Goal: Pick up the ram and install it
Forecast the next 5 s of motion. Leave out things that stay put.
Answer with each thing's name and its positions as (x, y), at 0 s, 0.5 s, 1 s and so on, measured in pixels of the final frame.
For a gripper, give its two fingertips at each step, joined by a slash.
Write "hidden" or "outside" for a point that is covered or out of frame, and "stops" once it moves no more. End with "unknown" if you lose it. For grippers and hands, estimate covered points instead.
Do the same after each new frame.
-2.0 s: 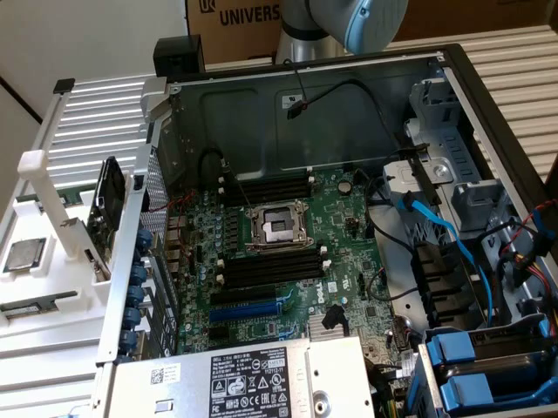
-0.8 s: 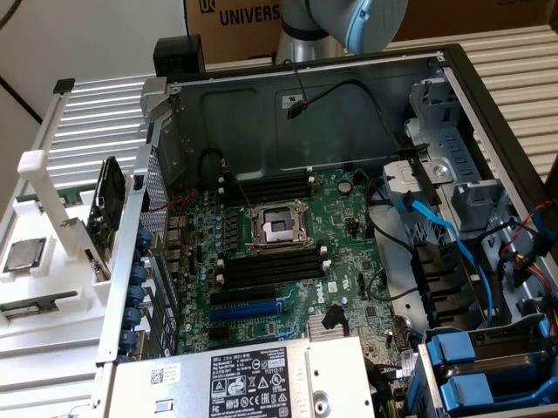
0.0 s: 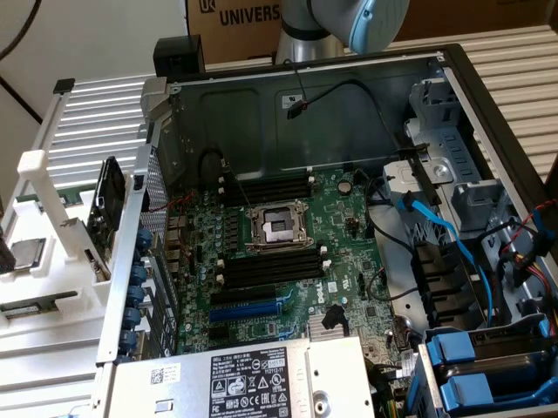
black robot gripper: (3, 273)/(10, 263) (6, 278)/(12, 268) (9, 283)/(14, 273) (12, 289)/(17, 278) (12, 291)/(18, 279) (12, 292)/(18, 279) stops

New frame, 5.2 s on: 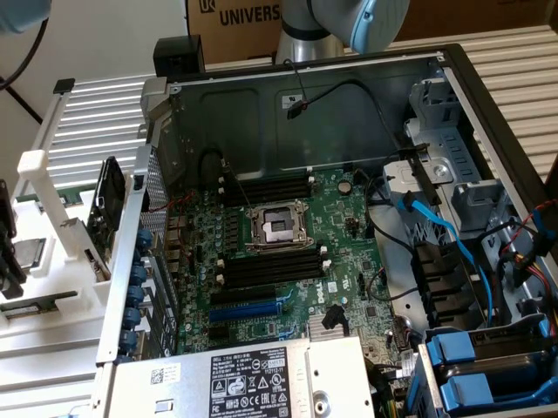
black robot gripper: (13, 296)/(20, 281) (14, 299)/(21, 283) (15, 300)/(22, 285) (16, 301)/(23, 286) (16, 302)/(23, 287) (17, 303)/(23, 288) (18, 304)/(24, 290) (18, 307)/(25, 292) (19, 308)/(26, 294) stops

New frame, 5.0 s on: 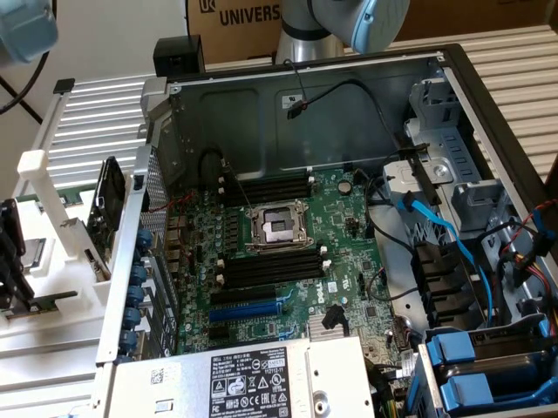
green RAM stick: (38, 304) (38, 304) (38, 304) (38, 304) (38, 304) (38, 302) (37, 299) (33, 292) (29, 286) (21, 275) (11, 261)
black robot gripper: (21, 312)/(27, 297) (21, 312)/(27, 297) (22, 309)/(27, 299) (24, 307)/(26, 302) (24, 307)/(26, 302) (23, 305)/(25, 300) (21, 300)/(22, 296) (16, 294)/(18, 290) (11, 287)/(13, 283) (6, 276)/(7, 272) (2, 262)/(2, 258)

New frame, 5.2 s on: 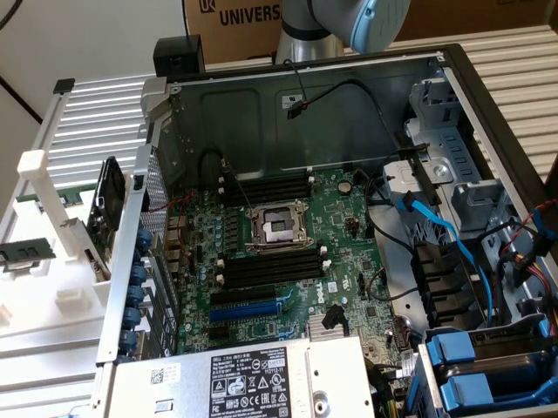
green RAM stick: (7, 255) (5, 241) (2, 227) (0, 213) (0, 214) (0, 208) (0, 199) (0, 187) (0, 181) (0, 172) (0, 169)

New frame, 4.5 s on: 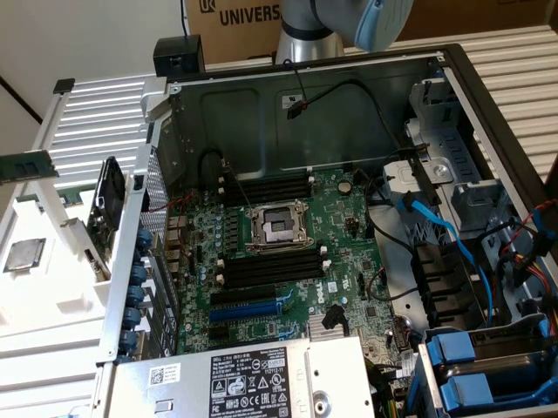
green RAM stick: (0, 172) (0, 169) (4, 166) (14, 164) (24, 161) (34, 158) (50, 153) (65, 149) (80, 144) (99, 137) (116, 131)
black robot gripper: outside outside (3, 164)/(3, 158) (9, 162)/(10, 156) (16, 159)/(17, 154) (24, 157)/(26, 151) (40, 151)/(42, 146) (56, 146)/(58, 141) (72, 141)/(74, 136) (91, 134)/(93, 129) (109, 128)/(110, 123)

